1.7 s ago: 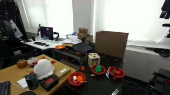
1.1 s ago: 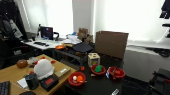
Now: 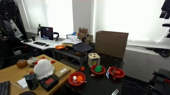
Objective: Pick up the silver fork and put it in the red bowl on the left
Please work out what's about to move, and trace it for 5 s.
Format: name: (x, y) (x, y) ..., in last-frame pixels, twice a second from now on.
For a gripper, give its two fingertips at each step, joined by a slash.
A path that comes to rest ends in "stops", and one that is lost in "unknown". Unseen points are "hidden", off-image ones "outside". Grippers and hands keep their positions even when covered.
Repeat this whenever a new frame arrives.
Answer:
gripper: (165, 19)/(161, 18) (150, 22)/(146, 21) (126, 27)/(122, 27) (111, 34)/(106, 34) (104, 42)/(99, 43) (105, 47)/(102, 48) (105, 48)/(105, 49) (105, 51)/(105, 52) (102, 55)/(102, 57) (100, 60)/(99, 63) (101, 62)/(98, 66)

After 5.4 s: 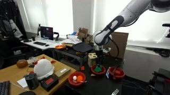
gripper: (102, 64)/(99, 67) (105, 65)/(102, 68) (106, 66)/(103, 69) (106, 65)/(103, 68) (106, 65)/(103, 68) (106, 67)/(104, 70) (104, 74)/(102, 78) (104, 83)/(104, 89) (106, 84)/(107, 90) (104, 86)/(108, 93) (107, 90)/outside

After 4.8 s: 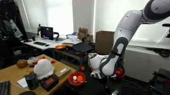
silver fork: (114, 94) (114, 94) (114, 94) (114, 94) (114, 94) (114, 94) (114, 94) (114, 94) (112, 92) (108, 88) (104, 85)
gripper: (106, 88)/outside (109, 92)/outside (108, 88)/outside (108, 88)/outside (108, 90)/outside (108, 91)/outside (108, 92)/outside (107, 92)/outside (105, 85)/(110, 93) (102, 78)/(106, 85) (102, 78)/(106, 85)

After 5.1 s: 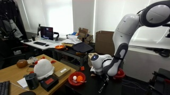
silver fork: (104, 85) (101, 82) (99, 82) (99, 82) (99, 81) (101, 77) (100, 71) (97, 68) (91, 67) (86, 70) (82, 73)
gripper: (102, 78)/(106, 85) (102, 79)/(103, 82) (101, 81)/(102, 82) (101, 82)/(102, 83) (102, 81)/(102, 82) (104, 77)/(105, 78) (103, 73)/(103, 73) (99, 69)/(99, 70) (93, 69)/(93, 69) (87, 70)/(87, 71) (85, 73)/(85, 74)

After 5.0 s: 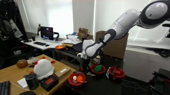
silver fork: (82, 73) (78, 73) (77, 74) (76, 75) (75, 74) (79, 72) (80, 69) (79, 69) (77, 72) (75, 75) (73, 76)
red bowl: (77, 79) (77, 79) (77, 79) (77, 79) (75, 80) (74, 81) stops
white ball: (75, 78) (75, 78) (75, 78) (75, 78) (74, 79) (72, 80) stops
orange ball: (80, 79) (80, 79) (80, 79) (79, 79) (78, 80) (77, 81) stops
small silver utensil: (80, 82) (80, 82) (80, 82) (82, 80) (81, 82) (78, 84) stops
gripper: (85, 73)/(85, 74) (80, 74)/(81, 74) (80, 73)/(80, 74) (78, 75)/(79, 76) (78, 74)/(78, 75) (82, 71)/(82, 72) (84, 69)/(84, 70) (83, 69)/(83, 69) (81, 71)/(81, 72) (78, 74)/(78, 75) (76, 76)/(76, 77)

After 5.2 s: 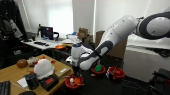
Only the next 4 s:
red bowl: (74, 81) (74, 81) (75, 81) (76, 81) (78, 79) stops
white ball: (72, 80) (72, 80) (73, 80) (74, 79) (76, 78) stops
orange ball: (77, 81) (77, 81) (78, 81) (79, 81) (80, 79) stops
gripper: (75, 76)/(76, 77) (75, 75)/(75, 76) (75, 73)/(77, 77) (78, 69)/(81, 75) (88, 65)/(90, 71) (98, 67)/(100, 71) (102, 67)/(104, 72) (105, 71)/(107, 77) (103, 72)/(105, 80)

